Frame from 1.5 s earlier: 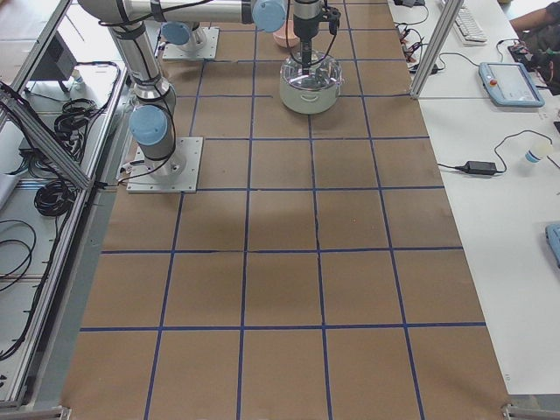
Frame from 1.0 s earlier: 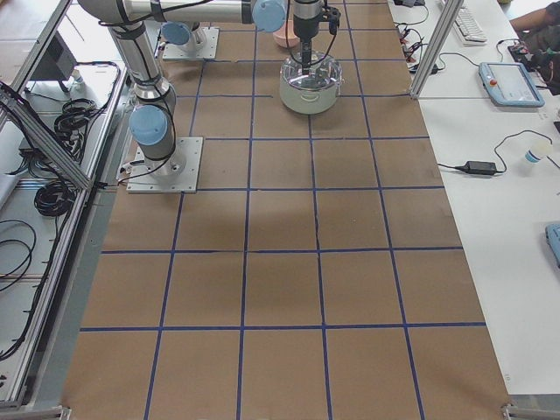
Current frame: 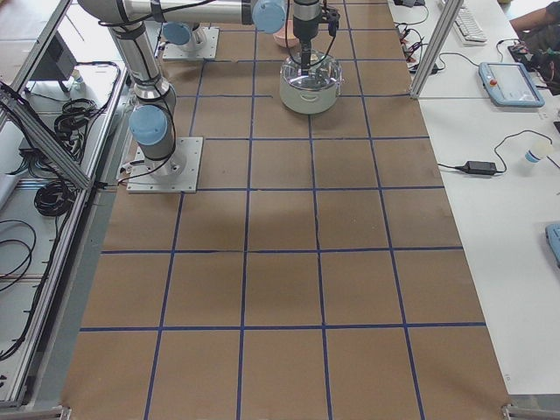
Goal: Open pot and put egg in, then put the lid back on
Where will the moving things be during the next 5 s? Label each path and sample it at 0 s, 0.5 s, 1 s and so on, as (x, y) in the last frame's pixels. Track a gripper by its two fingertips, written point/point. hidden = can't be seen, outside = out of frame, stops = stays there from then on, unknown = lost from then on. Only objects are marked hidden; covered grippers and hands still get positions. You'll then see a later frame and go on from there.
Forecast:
robot's left gripper: outside outside/(290, 9) (284, 16)/(283, 28) (285, 21)/(277, 32) (290, 22)/(282, 32) (294, 23)/(286, 34) (295, 26)/(288, 36) (296, 29)/(289, 40) (295, 29)/(288, 40) (292, 31)/(286, 41) (291, 33)/(286, 42)

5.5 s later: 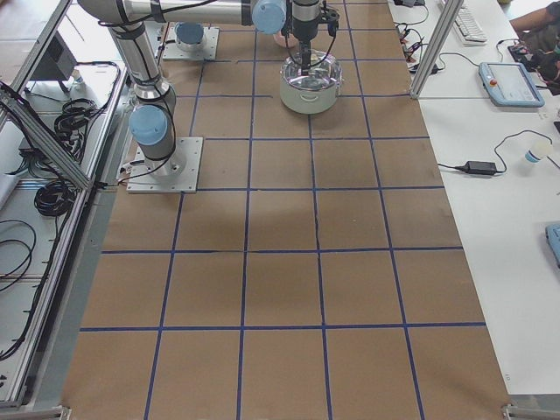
robot's left gripper: (291, 34)/(287, 41) (291, 35)/(286, 42) (290, 37)/(287, 42) (292, 35)/(288, 40) (293, 31)/(290, 37) (294, 20)/(291, 25) outside/(295, 1) outside stops
robot's right gripper: (303, 58)/(305, 76) (302, 59)/(304, 77) (300, 60)/(303, 78) (300, 60)/(303, 78) (300, 60)/(303, 78) (300, 60)/(303, 78) (300, 60)/(303, 78) (300, 61)/(303, 78) (303, 58)/(305, 76) (306, 39)/(306, 55) (308, 43)/(309, 59)

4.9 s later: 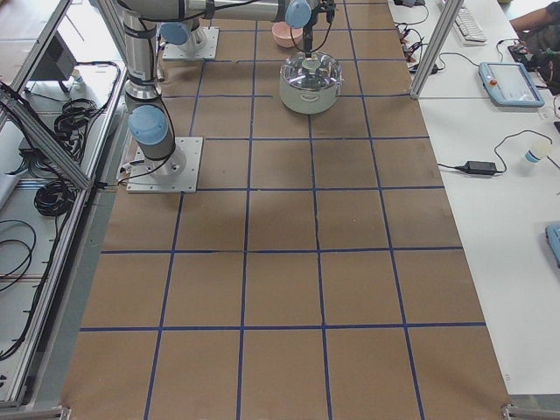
glass pot lid: (311, 71) (311, 71) (311, 71) (312, 70) (318, 74) (320, 87) (319, 93) (315, 95) (312, 96) (313, 84) (314, 72)
robot's left gripper: outside outside outside outside outside (307, 13)/(306, 19) (314, 55)/(312, 62) (315, 64)/(312, 72) (316, 58)/(310, 71) (310, 34)/(305, 47) outside
robot's right gripper: (308, 42)/(309, 58) (310, 48)/(311, 64) (310, 52)/(311, 66) (311, 57)/(312, 66) (319, 57)/(320, 66) (322, 71)/(322, 81) (317, 81)/(319, 91) (313, 83)/(314, 93) (312, 82)/(313, 92) (314, 72)/(314, 82) (312, 57)/(312, 66)

